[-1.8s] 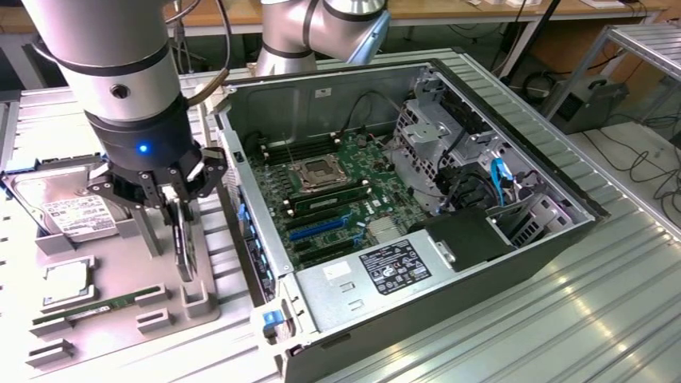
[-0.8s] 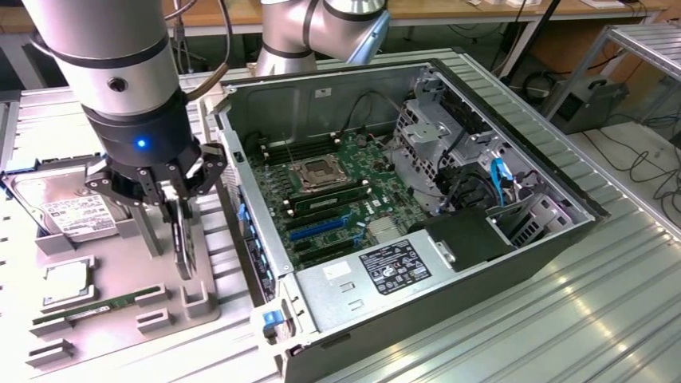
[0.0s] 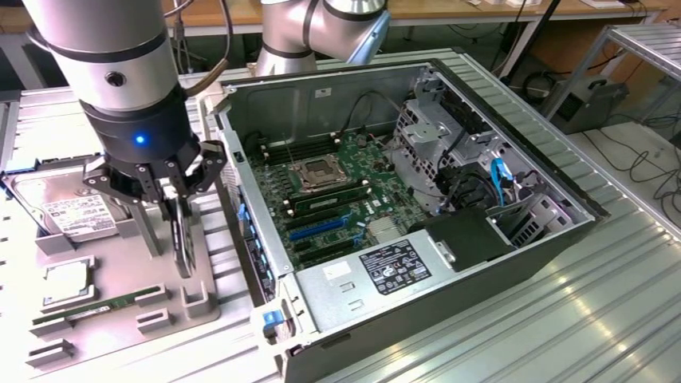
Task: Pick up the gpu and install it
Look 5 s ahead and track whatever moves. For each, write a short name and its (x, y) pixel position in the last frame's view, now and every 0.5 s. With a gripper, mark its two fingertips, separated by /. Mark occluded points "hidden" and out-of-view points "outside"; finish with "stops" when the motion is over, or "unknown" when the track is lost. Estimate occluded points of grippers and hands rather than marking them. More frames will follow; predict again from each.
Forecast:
graphics card: (181, 230) (180, 228) (179, 226) (178, 223) (177, 220) (176, 217) (175, 214) (174, 211) (174, 208) (173, 205) (172, 201)
black two-finger gripper: (168, 220)/(187, 216) (167, 218)/(187, 214) (166, 216)/(187, 212) (164, 214)/(186, 210) (163, 211)/(184, 207) (162, 208)/(183, 204) (161, 205)/(182, 201) (160, 202)/(181, 197) (159, 199)/(180, 194) (157, 195)/(179, 191) (156, 192)/(178, 188)

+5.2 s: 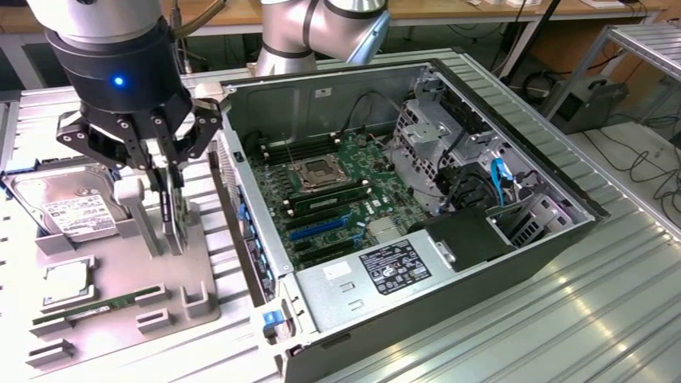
graphics card: (171, 200) (170, 196) (169, 193) (168, 189) (166, 186) (165, 183) (164, 180) (164, 177) (163, 174) stops
black two-finger gripper: (155, 190)/(178, 186) (154, 187)/(176, 183) (152, 183)/(175, 179) (151, 179)/(174, 175) (149, 175)/(173, 171) (148, 172)/(172, 168) (147, 169)/(171, 165) (146, 166)/(170, 162) (145, 162)/(169, 159) stops

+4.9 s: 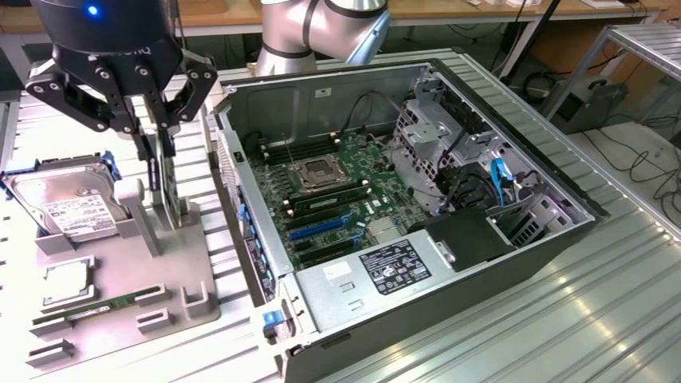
graphics card: (162, 171) (161, 169) (160, 166) (159, 164) (159, 163) (163, 162) (169, 161) (175, 159) (180, 158) stops
black two-finger gripper: (143, 159)/(168, 155) (142, 156)/(167, 153) (140, 153)/(166, 150) (139, 151)/(166, 147) (139, 149)/(165, 146) (145, 148)/(170, 145) (151, 147)/(176, 144) (158, 146)/(182, 143) (163, 146)/(188, 142) stops

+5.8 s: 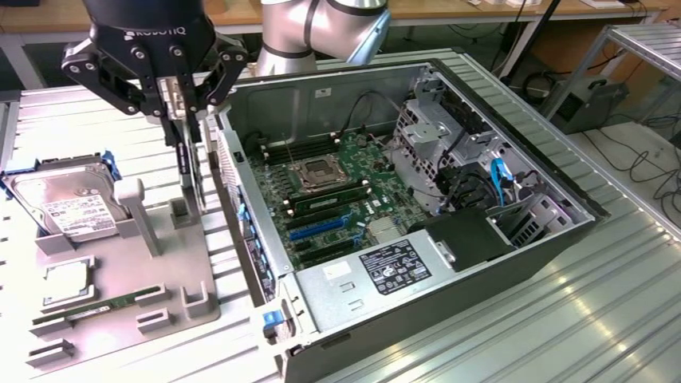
graphics card: (188, 156) (221, 151) (250, 146) (271, 145) (285, 144) (289, 144) (292, 145) (294, 146) (296, 147) (299, 149) (302, 151)
black two-finger gripper: (171, 145)/(196, 141) (207, 139)/(229, 136) (236, 135)/(258, 132) (257, 133)/(278, 130) (271, 132)/(291, 129) (275, 132)/(295, 130) (277, 134)/(297, 131) (279, 134)/(299, 132) (281, 136)/(301, 134) (284, 137)/(304, 135) (287, 139)/(306, 137)

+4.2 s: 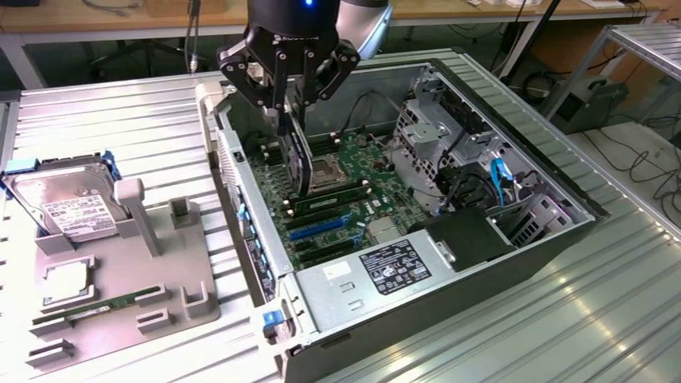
graphics card: (297, 148) (300, 150) (303, 151) (305, 153) (308, 155) (309, 156) (310, 157) (312, 157) (313, 158) stops
black two-finger gripper: (282, 136)/(302, 134) (285, 138)/(305, 136) (288, 140)/(307, 138) (291, 141)/(310, 139) (294, 143)/(312, 141) (296, 144)/(314, 142) (298, 145)/(316, 143) (299, 146)/(317, 144) (300, 147)/(319, 145) stops

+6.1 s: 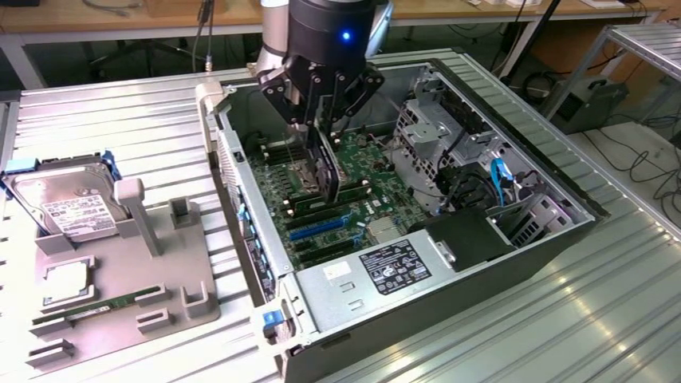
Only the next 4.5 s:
graphics card: (322, 160) (324, 160) (326, 161) (327, 162) (330, 163) (332, 163) (334, 164) (339, 164) (344, 164) (348, 164)
black two-finger gripper: (310, 149)/(327, 147) (311, 149)/(328, 147) (313, 150)/(330, 148) (315, 150)/(332, 148) (317, 151)/(334, 149) (320, 151)/(336, 149) (322, 152)/(338, 150) (327, 152)/(343, 150) (333, 152)/(349, 150) (336, 152)/(352, 150)

